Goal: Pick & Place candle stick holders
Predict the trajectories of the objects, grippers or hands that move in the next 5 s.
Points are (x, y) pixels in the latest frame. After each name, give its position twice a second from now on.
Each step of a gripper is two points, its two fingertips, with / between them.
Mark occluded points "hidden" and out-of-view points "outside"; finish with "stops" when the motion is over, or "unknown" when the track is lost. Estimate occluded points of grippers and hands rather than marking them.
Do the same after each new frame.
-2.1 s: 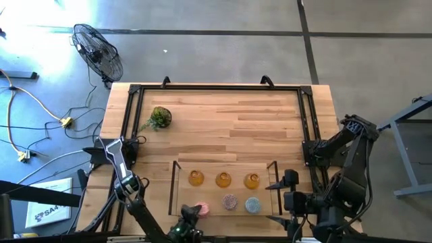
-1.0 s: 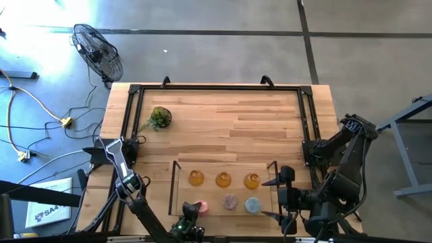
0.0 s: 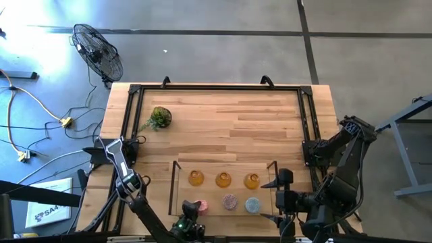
robot's left gripper: (200, 202)/(199, 208) (200, 202)/(199, 209) (200, 201)/(200, 210) (200, 201)/(199, 212) (197, 204)/(196, 217) (198, 203)/(197, 216) (199, 207)/(198, 220) (202, 204)/(201, 217) (203, 202)/(201, 215) (195, 209)/(196, 223) (178, 188)/(178, 208)
robot's right gripper: (260, 214)/(261, 188) (260, 214)/(261, 188) (260, 214)/(261, 188) (260, 214)/(261, 188) (261, 214)/(261, 189) (260, 214)/(261, 189) (259, 212)/(259, 187) (259, 212)/(259, 187) (259, 215)/(259, 189) (252, 228)/(247, 200) (229, 192)/(232, 167)

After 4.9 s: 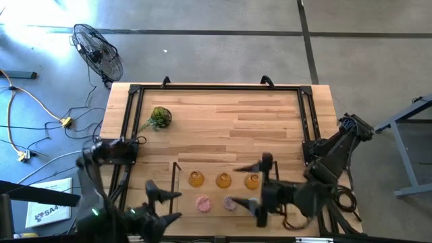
robot's left gripper: (183, 194)/(183, 212) (164, 172)/(161, 189) (152, 138)/(152, 140) (142, 129)/(142, 129) (149, 157)/(149, 157) (148, 175)/(148, 175) (154, 180)/(154, 180) (158, 174)/(158, 174) (166, 162)/(166, 162) (165, 158)/(165, 158) (165, 157)/(165, 157)
robot's right gripper: (232, 200)/(235, 172) (236, 173)/(236, 170) (269, 141)/(269, 141) (287, 137)/(287, 137) (279, 154)/(279, 154) (274, 157)/(274, 157) (270, 152)/(270, 152) (266, 145)/(266, 145) (265, 138)/(265, 138) (266, 136)/(266, 136) (269, 135)/(269, 135)

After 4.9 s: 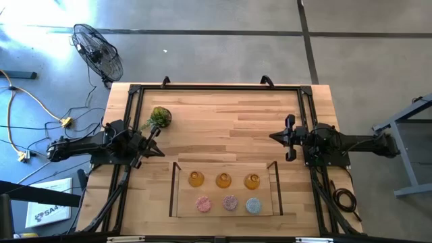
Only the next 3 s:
robot's left gripper: (165, 157)/(165, 157) (169, 149)/(169, 149) (173, 136)/(173, 136) stops

